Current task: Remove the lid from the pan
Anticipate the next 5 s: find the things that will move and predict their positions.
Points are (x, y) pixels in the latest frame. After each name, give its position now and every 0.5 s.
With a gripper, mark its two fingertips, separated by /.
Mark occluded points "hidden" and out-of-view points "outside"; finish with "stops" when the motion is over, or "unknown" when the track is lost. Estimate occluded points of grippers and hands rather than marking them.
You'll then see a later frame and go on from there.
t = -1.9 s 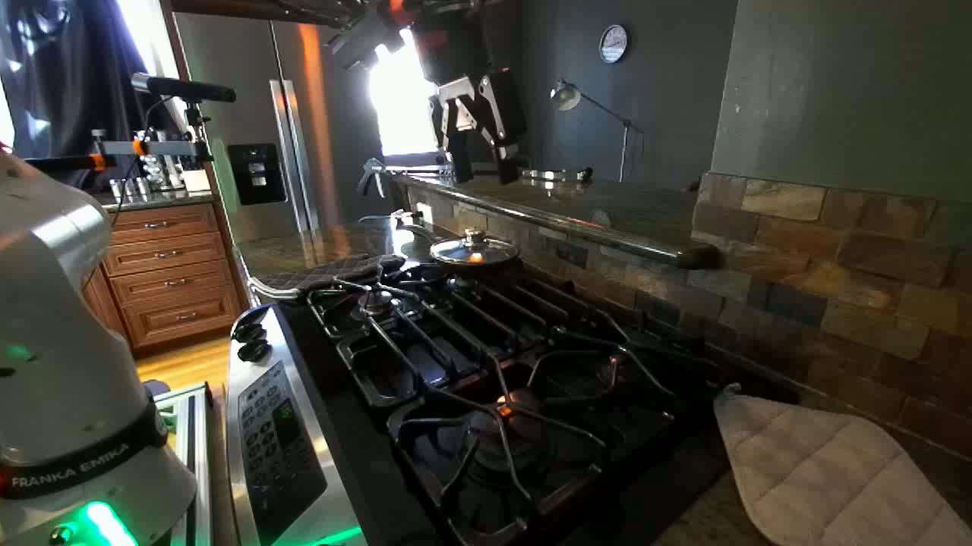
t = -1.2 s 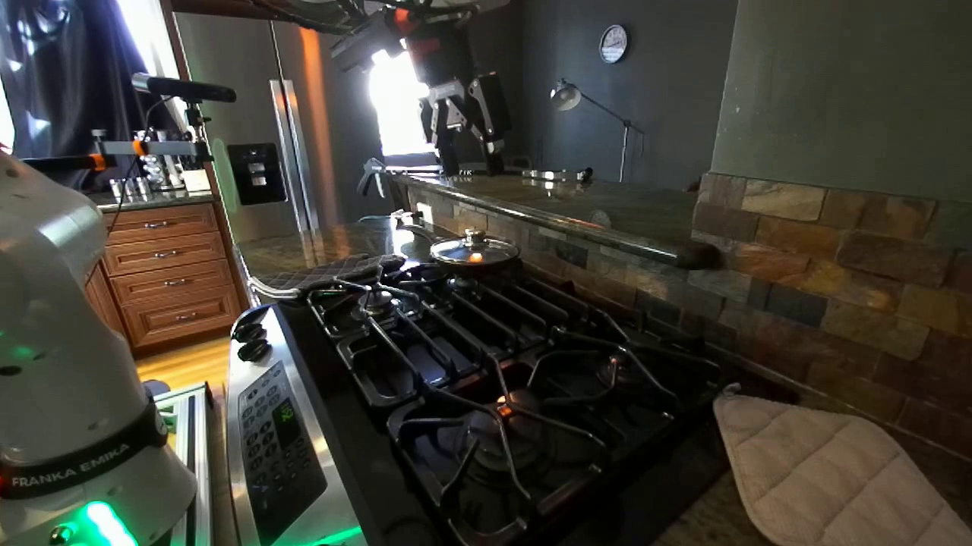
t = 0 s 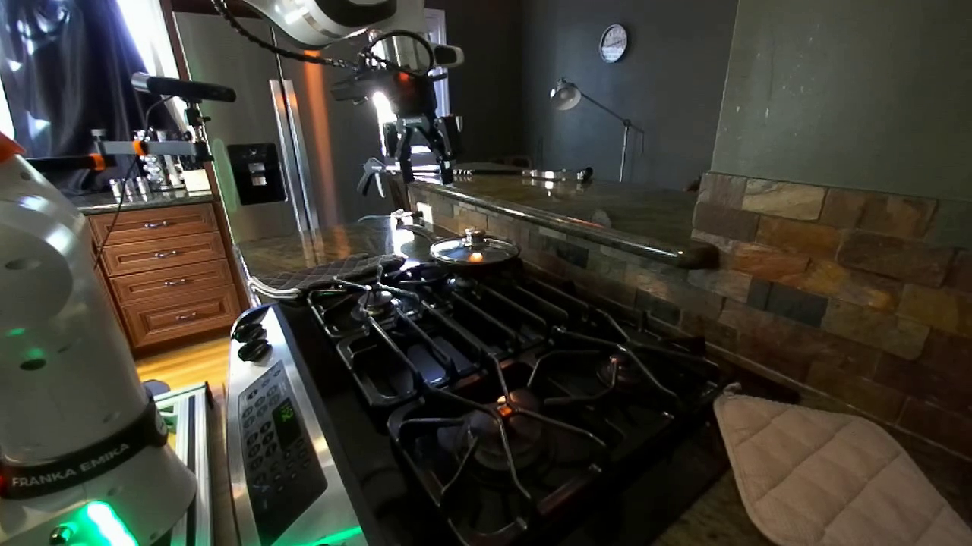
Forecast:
gripper: (449, 183)/(412, 183) (452, 209)/(421, 204) (472, 220)/(442, 214) (483, 226)/(452, 220) (484, 232)/(453, 227) (487, 235)/(455, 229) (491, 235)/(458, 230) (493, 238)/(461, 234) (488, 239)/(471, 237) stops

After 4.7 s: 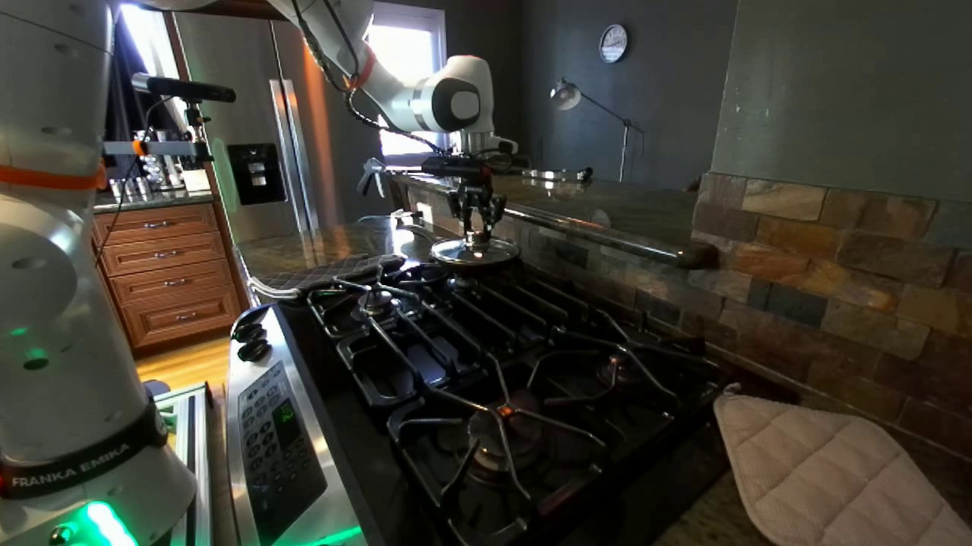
glass pan lid with metal knob: (475, 249) (475, 249) (475, 249) (476, 248) (477, 243) (477, 232) (478, 223) (478, 230) (483, 252) (487, 270) (488, 280)
gripper: (488, 239)/(471, 237) (493, 237)/(466, 234) (488, 240)/(470, 237) (488, 239)/(471, 237) (489, 233)/(472, 230) (490, 220)/(473, 218) (490, 211)/(473, 210) (490, 220)/(474, 216) (495, 239)/(480, 234) (499, 259)/(485, 252) (500, 269)/(488, 262)

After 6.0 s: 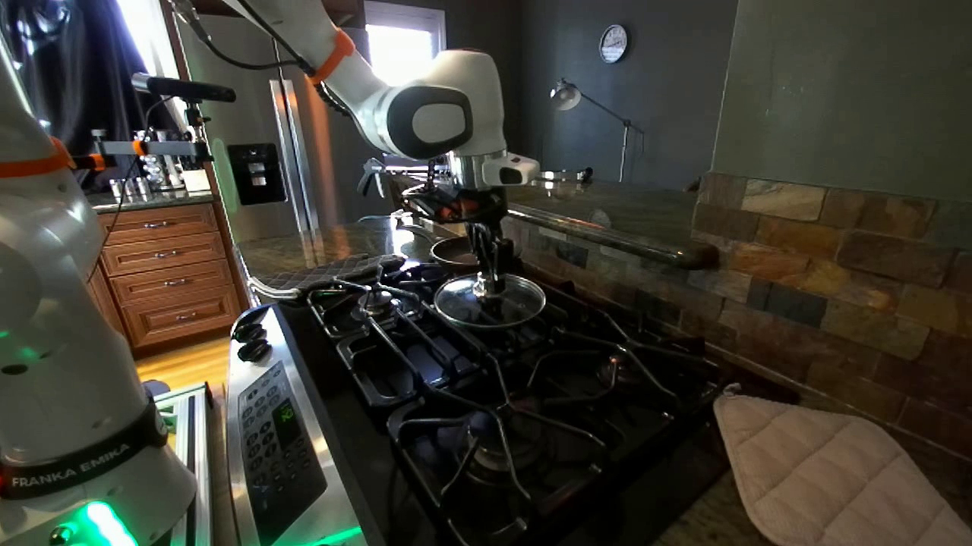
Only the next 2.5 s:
gripper: (500, 290)/(488, 280) (495, 295)/(484, 285) (499, 296)/(483, 280) (506, 279)/(485, 261) (502, 243)/(476, 228) (493, 221)/(465, 209)

